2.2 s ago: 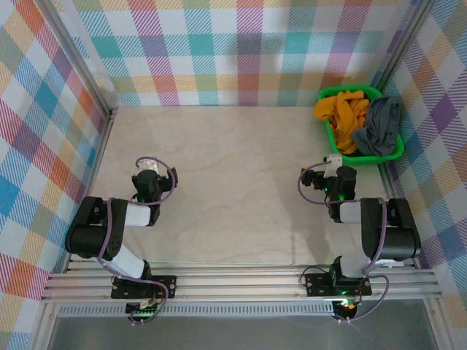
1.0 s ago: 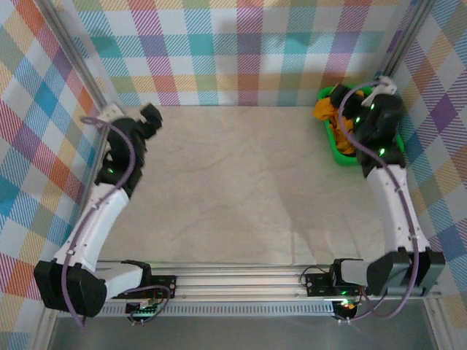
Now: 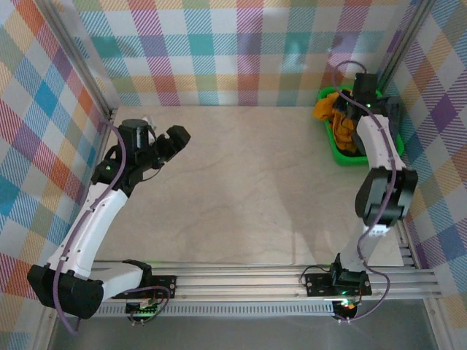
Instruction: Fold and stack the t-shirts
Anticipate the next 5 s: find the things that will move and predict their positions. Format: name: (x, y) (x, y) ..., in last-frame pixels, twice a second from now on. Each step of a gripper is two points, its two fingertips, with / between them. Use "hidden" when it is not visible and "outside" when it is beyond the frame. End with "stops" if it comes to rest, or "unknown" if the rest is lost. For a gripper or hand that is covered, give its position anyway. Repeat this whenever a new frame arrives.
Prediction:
orange t-shirt: (344, 117) (322, 101) (228, 191) (228, 191) (228, 191) (228, 191) (227, 184) (226, 173) (225, 161) (227, 179) (227, 178)
robot's left gripper: (171, 150)/(187, 135) (165, 168)/(183, 153) (144, 177)/(164, 160) (145, 196)/(162, 179) (169, 207)/(183, 193) (183, 232)/(200, 220) (199, 208)/(199, 207) (173, 142)/(173, 141) (136, 139)/(136, 139) (165, 139)/(173, 128) (150, 206)/(160, 195)
robot's right gripper: (345, 101)/(345, 102) (316, 49)/(317, 49) (202, 161)/(214, 160) (268, 146)/(282, 150) (274, 177)/(288, 182) (285, 201)/(299, 207) (299, 205)/(299, 205) (307, 128)/(307, 128) (337, 125)/(338, 125) (293, 123)/(302, 128) (281, 172)/(292, 177)

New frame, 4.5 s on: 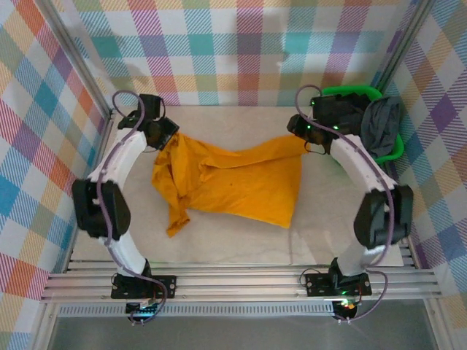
orange t-shirt: (227, 179) (227, 178) (226, 177) (226, 176) (226, 176) (226, 176) (222, 169) (210, 157) (207, 138) (211, 116) (215, 93)
robot's left gripper: (165, 140)/(173, 129) (150, 208)/(160, 197) (163, 237)/(172, 227) (166, 230)/(172, 225) (162, 220)/(163, 220) (159, 218)/(159, 218) (155, 193)/(155, 192) (120, 115)/(120, 115) (88, 86)/(88, 85) (127, 72)/(127, 71) (91, 26)/(91, 26)
robot's right gripper: (292, 124)/(301, 128) (281, 174)/(291, 178) (283, 201)/(294, 207) (284, 199)/(295, 205) (288, 203)/(298, 210) (287, 212)/(295, 219) (283, 184)/(283, 184) (295, 110)/(296, 110) (314, 104)/(314, 104) (288, 77)/(288, 77) (336, 40)/(336, 40)

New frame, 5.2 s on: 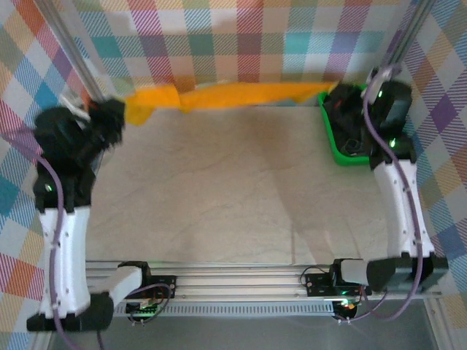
orange t-shirt: (219, 97) (220, 120) (222, 142) (221, 159) (217, 167) (217, 168) (216, 171) stops
robot's left gripper: (126, 99)/(126, 99) (165, 209)/(168, 195) (163, 184)/(166, 178) (161, 207)/(164, 201) (162, 219)/(165, 209) (164, 249)/(172, 238) (171, 256)/(175, 251) (172, 249)/(172, 248) stops
robot's right gripper: (333, 87)/(333, 87) (312, 179)/(319, 188) (288, 175)/(296, 181) (277, 184)/(286, 189) (280, 187)/(290, 191) (284, 179)/(295, 183) (287, 205)/(298, 210) (305, 212)/(314, 218) (307, 203)/(313, 207) (309, 204)/(317, 210) (313, 207)/(316, 209)

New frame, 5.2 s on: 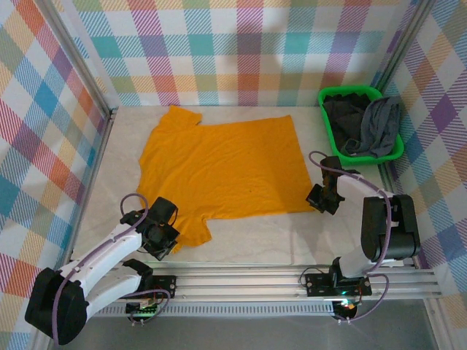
orange t-shirt: (217, 173) (220, 176) (221, 168) (223, 159) (223, 158) (223, 158) (223, 157) (223, 157) (222, 163) (222, 178) (222, 192)
robot's left gripper: (172, 247)/(172, 247) (169, 238)/(169, 238) (170, 178)/(171, 177) (168, 152)/(169, 152) (166, 152)/(166, 152) (159, 153)/(159, 153) (160, 153)/(163, 151) (157, 181)/(159, 179) (160, 196)/(161, 195) (154, 228)/(155, 227) (149, 221)/(157, 211)
robot's right gripper: (315, 208)/(315, 208) (316, 208)/(316, 209) (308, 186)/(308, 186) (306, 172)/(307, 172) (307, 169)/(307, 169) (307, 166)/(307, 167) (303, 162)/(307, 164) (298, 175)/(305, 179) (294, 185)/(300, 188) (297, 228)/(306, 231) (293, 218)/(306, 223)

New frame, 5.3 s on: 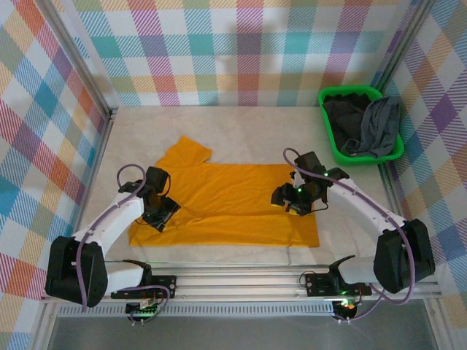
robot's left gripper: (166, 225)/(175, 213) (176, 229)/(185, 219) (180, 221)/(180, 221) (190, 203)/(190, 203) (199, 198)/(199, 198) (182, 180)/(192, 175) (174, 147)/(180, 141) (174, 138)/(182, 133) (177, 139)/(185, 135) (181, 140)/(181, 140) (183, 138)/(183, 138)
robot's right gripper: (273, 204)/(286, 210) (269, 200)/(281, 206) (269, 200)/(281, 206) (270, 201)/(281, 207) (270, 203)/(282, 209) (280, 194)/(292, 199) (288, 165)/(299, 168) (285, 166)/(295, 170) (285, 166)/(295, 170) (295, 157)/(306, 161) (301, 162)/(311, 165)

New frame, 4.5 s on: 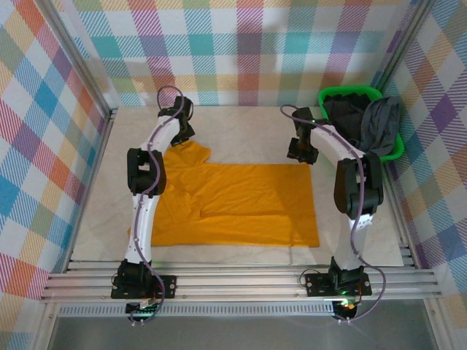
orange t-shirt: (222, 201) (222, 201) (224, 203) (226, 207) (226, 211) stops
robot's left gripper: (181, 140)/(181, 140) (183, 138)/(183, 138) (182, 142)/(182, 142) (167, 168)/(167, 168) (147, 197)/(148, 197) (146, 220)/(146, 220) (150, 229)/(150, 229) (151, 230)/(152, 230) (156, 233)/(156, 233) (152, 199)/(157, 196) (148, 203)/(149, 202)
robot's right gripper: (295, 157)/(306, 161) (301, 162)/(311, 165) (305, 164)/(305, 164) (303, 158)/(304, 158) (314, 184)/(314, 184) (314, 200)/(315, 200) (311, 204)/(318, 206) (309, 205)/(313, 206) (307, 207)/(310, 208) (295, 196)/(299, 197) (293, 197)/(297, 198)

